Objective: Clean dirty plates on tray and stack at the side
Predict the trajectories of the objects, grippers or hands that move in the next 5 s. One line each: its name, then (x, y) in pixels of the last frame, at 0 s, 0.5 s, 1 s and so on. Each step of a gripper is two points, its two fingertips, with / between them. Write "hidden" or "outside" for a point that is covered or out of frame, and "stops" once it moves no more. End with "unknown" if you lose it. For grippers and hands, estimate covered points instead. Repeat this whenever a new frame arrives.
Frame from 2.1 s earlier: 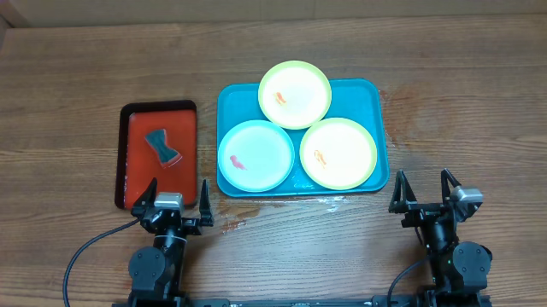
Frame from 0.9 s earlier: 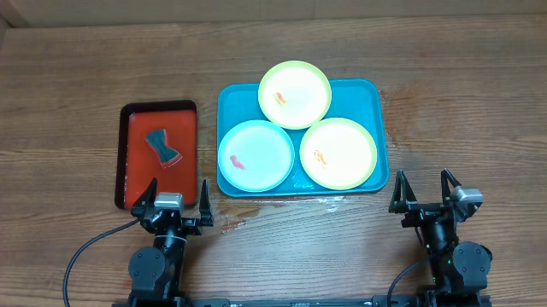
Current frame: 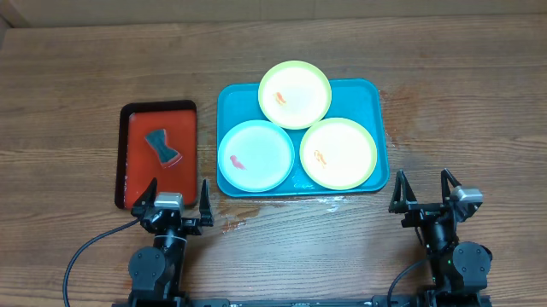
robot's left gripper: (157, 180)/(203, 182) (157, 180)/(203, 182) (147, 167)/(199, 172) (130, 172)/(191, 178) (142, 166)/(198, 173) (121, 158)/(184, 163) (157, 67)/(213, 85) (141, 55)/(192, 63) (124, 94)/(165, 83) (134, 111)/(172, 97) (129, 130)/(165, 111)

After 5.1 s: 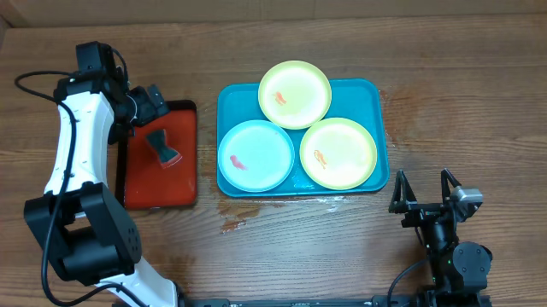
green and pink sponge: (162, 148) (162, 148) (162, 148) (164, 146) (167, 143) (168, 143) (167, 145) (165, 146) (164, 148) (160, 142) (148, 121)
robot's left gripper: (128, 131)/(163, 110) (131, 135)/(164, 111) (146, 143)/(178, 121) (163, 143)/(170, 139) (151, 145)/(179, 127) (152, 151)/(179, 134) (167, 155)/(176, 149) (157, 164)/(183, 148) (153, 164)/(183, 146) (164, 152)/(165, 152) (143, 117)/(143, 117)

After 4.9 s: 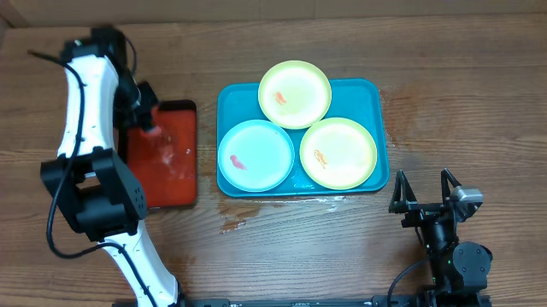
green and pink sponge: (148, 120) (151, 125) (174, 129) (256, 140) (257, 155) stops
robot's left gripper: (148, 124)/(148, 124) (156, 143)/(157, 143) (169, 126)/(169, 126) (261, 142)/(261, 142) (250, 158)/(268, 153) (212, 115)/(244, 100) (192, 111)/(229, 91) stops
robot's right gripper: (400, 172)/(443, 171) (400, 172)/(442, 171) (400, 172)/(443, 171) (400, 172)/(443, 171) (400, 172)/(443, 171) (400, 172)/(443, 171) (402, 171)/(445, 171) (436, 187)/(497, 164) (370, 106)/(409, 95) (292, 119)/(329, 112) (279, 141)/(298, 135)

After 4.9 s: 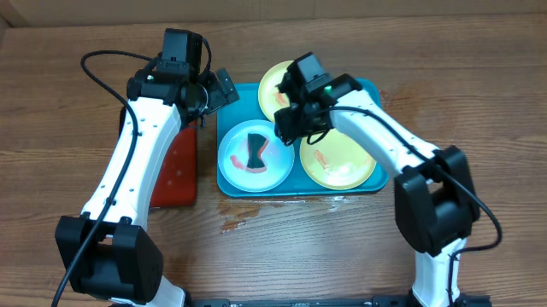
green and pink sponge: (256, 153) (256, 153) (256, 153) (256, 153) (256, 153) (256, 153) (253, 155) (238, 162) (253, 145) (259, 151) (224, 145)
light blue plate: (256, 156) (256, 156) (256, 156) (256, 156) (256, 156) (256, 156) (256, 156) (256, 156) (256, 154) (255, 154) (253, 143)
robot's left gripper: (192, 112)/(230, 91) (192, 112)/(229, 92) (192, 113)/(229, 92) (217, 115)/(227, 111) (243, 145)/(264, 141) (248, 153)/(263, 150) (253, 155)/(258, 154) (232, 160)/(232, 160) (252, 143)/(253, 143) (254, 150)/(254, 150) (220, 141)/(220, 141)
robot's right gripper: (280, 137)/(299, 131) (281, 141)/(299, 134) (286, 152)/(304, 146) (292, 152)/(300, 149) stops

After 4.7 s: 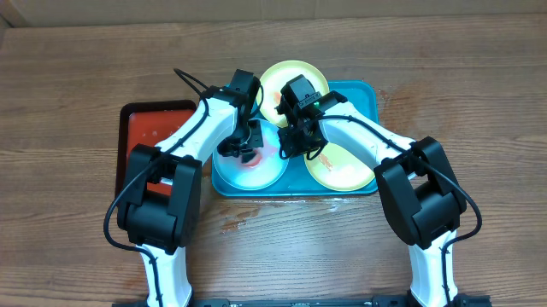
green and pink sponge: (250, 153) (211, 141) (173, 129) (147, 120) stops
light blue plate: (251, 154) (254, 137) (256, 120) (256, 110) (254, 114) (272, 106) (324, 88) (383, 96) (422, 101) stops
robot's left gripper: (243, 151)/(243, 151) (218, 118)/(218, 118) (162, 112)/(163, 112) (144, 121)/(144, 121) stops
robot's right gripper: (291, 152)/(299, 150) (295, 153)/(297, 152) (284, 120)/(284, 120) (267, 87)/(267, 87) (271, 78)/(271, 78) (274, 91)/(275, 91) (401, 79)/(401, 79) (461, 110)/(461, 110) (452, 84)/(470, 95) (328, 60)/(356, 54) (314, 85)/(339, 73)

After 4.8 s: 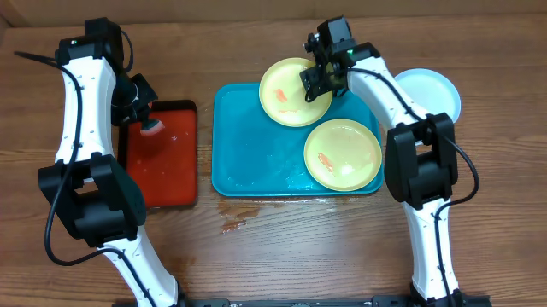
green and pink sponge: (148, 119) (149, 119) (150, 119) (169, 117) (188, 114) (240, 113) (255, 125) (251, 127) (257, 123) (239, 124) (194, 93)
yellow plate: (296, 92) (290, 101) (285, 109) (265, 129) (265, 128) (260, 126) (259, 125) (258, 126) (258, 127) (257, 127) (268, 123)
robot's left gripper: (145, 119)/(145, 119) (145, 119)/(145, 119) (148, 118)/(148, 118) (166, 115)/(166, 115) (188, 113)/(188, 113) (243, 105)/(243, 105) (259, 127)/(259, 127) (226, 125)/(226, 125) (264, 112)/(264, 112) (231, 125)/(231, 125) (186, 88)/(186, 88)
robot's right gripper: (311, 87)/(337, 75) (320, 85)/(328, 81) (319, 101)/(319, 101) (295, 111)/(303, 108) (300, 117)/(300, 117) (298, 124)/(298, 124) (298, 124)/(298, 124) (296, 125)/(296, 125) (296, 125)/(296, 125) (296, 126)/(296, 126) (307, 116)/(307, 116)

